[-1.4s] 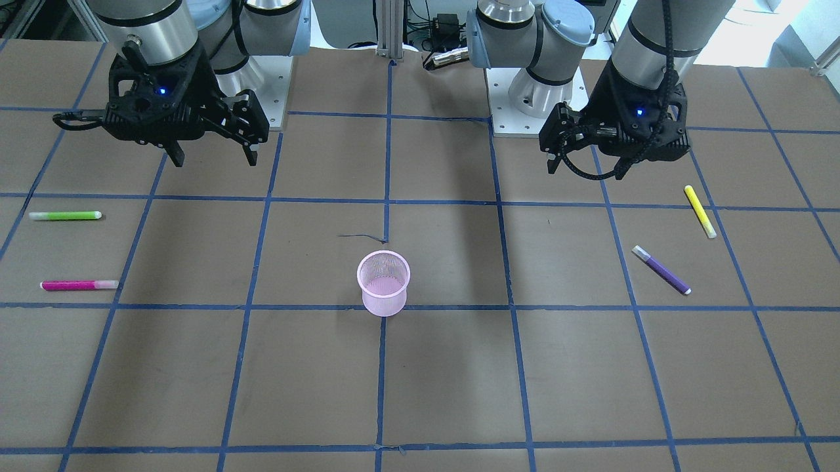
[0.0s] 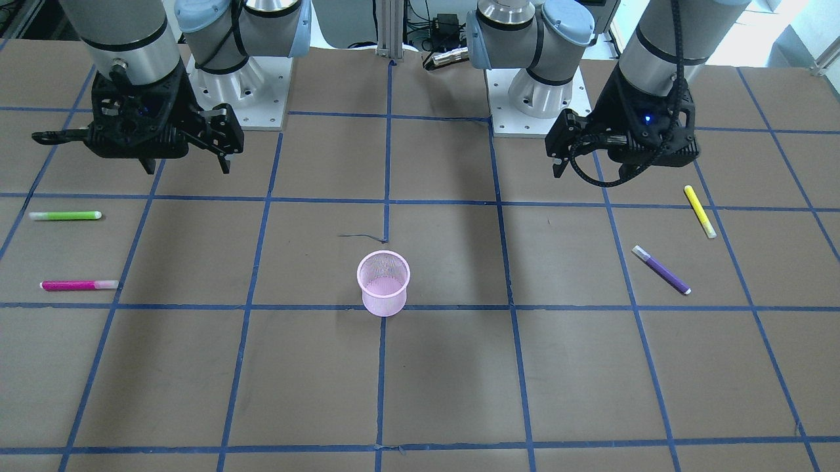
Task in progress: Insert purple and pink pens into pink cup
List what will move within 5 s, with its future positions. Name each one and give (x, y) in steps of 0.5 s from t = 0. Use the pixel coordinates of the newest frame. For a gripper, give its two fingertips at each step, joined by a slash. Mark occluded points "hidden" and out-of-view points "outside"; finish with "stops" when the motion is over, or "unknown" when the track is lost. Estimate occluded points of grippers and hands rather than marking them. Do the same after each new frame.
pink pen: (79, 285) (79, 285) (79, 285) (79, 285) (79, 285) (79, 285) (79, 285) (79, 285) (79, 285) (75, 288) (110, 287)
robot's left gripper: (625, 183)/(565, 180) (700, 209)/(646, 214) (758, 229)/(713, 243) (752, 250)/(714, 267) (731, 260)/(696, 279) (712, 267)/(680, 287) (706, 275)/(675, 294) (697, 279)/(670, 296) (692, 281)/(668, 296) (681, 286)/(672, 291) (696, 288)/(690, 292)
robot's right gripper: (211, 171)/(142, 174) (137, 184)/(70, 205) (103, 184)/(49, 224) (70, 194)/(31, 243) (56, 221)/(34, 270) (60, 247)/(44, 292) (70, 262)/(52, 304) (75, 269)/(57, 310) (79, 279)/(69, 302) (75, 286)/(71, 295) (69, 289)/(65, 298)

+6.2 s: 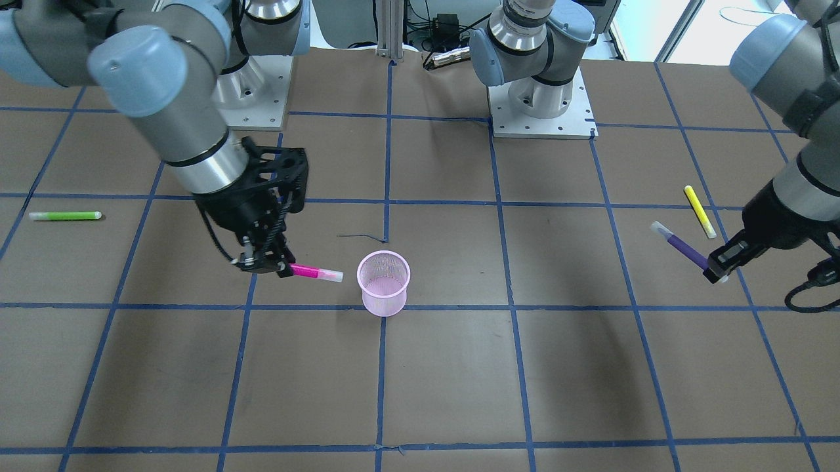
pink pen: (304, 271) (345, 261) (358, 266) (368, 273) (377, 279) stops
purple pen: (689, 252) (675, 246) (671, 246) (668, 246) (659, 248) (622, 260) (576, 268) (502, 266) (447, 266) (429, 268) (411, 270)
robot's left gripper: (717, 274)/(710, 278) (700, 268)/(691, 272) (698, 267)/(690, 271) (694, 267)/(686, 272) (692, 268)/(684, 273) (653, 282)/(644, 286) (565, 294)/(555, 297) (495, 296)/(485, 299) (447, 289)/(436, 292) (417, 290)/(407, 293) (412, 293)/(402, 296)
robot's right gripper: (288, 264)/(286, 274) (343, 254)/(344, 263) (352, 258)/(353, 266) (362, 266)/(364, 275) (358, 252)/(363, 286) (322, 245)/(319, 287) (261, 214)/(238, 258) (232, 174)/(188, 216) (247, 170)/(181, 201) (251, 176)/(176, 191) (263, 161)/(194, 162)

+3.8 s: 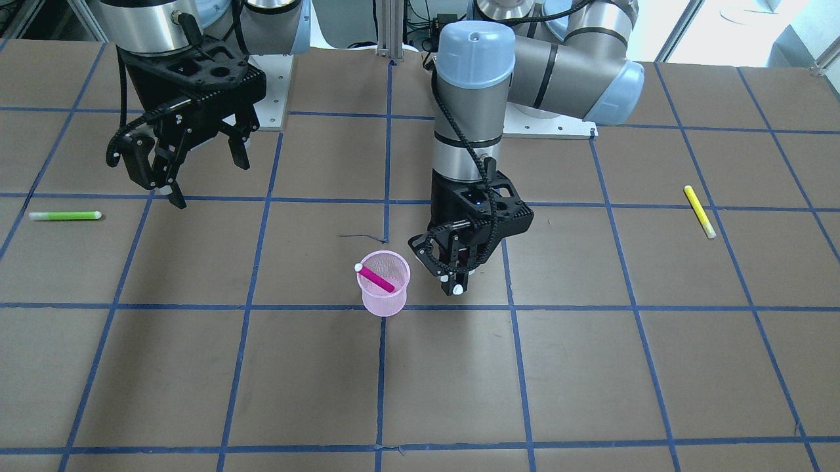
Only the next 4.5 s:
purple pen: (453, 265) (435, 267) (417, 270) (402, 273) (393, 278) (388, 283) stops
robot's left gripper: (460, 289)/(449, 292) (424, 290)/(413, 293) (414, 293)/(404, 296) (408, 289)/(399, 291) (407, 286)/(396, 289) (423, 275)/(375, 286) (441, 280)/(388, 290) (491, 281)/(433, 277) (583, 248)/(524, 245) (612, 200)/(553, 196)
robot's right gripper: (242, 169)/(183, 204) (250, 175)/(177, 195) (256, 169)/(184, 173) (267, 153)/(201, 153) (271, 150)/(205, 152) (277, 152)/(211, 155) (276, 152)/(211, 155) (280, 150)/(214, 154) (272, 154)/(206, 155) (267, 155)/(200, 155)

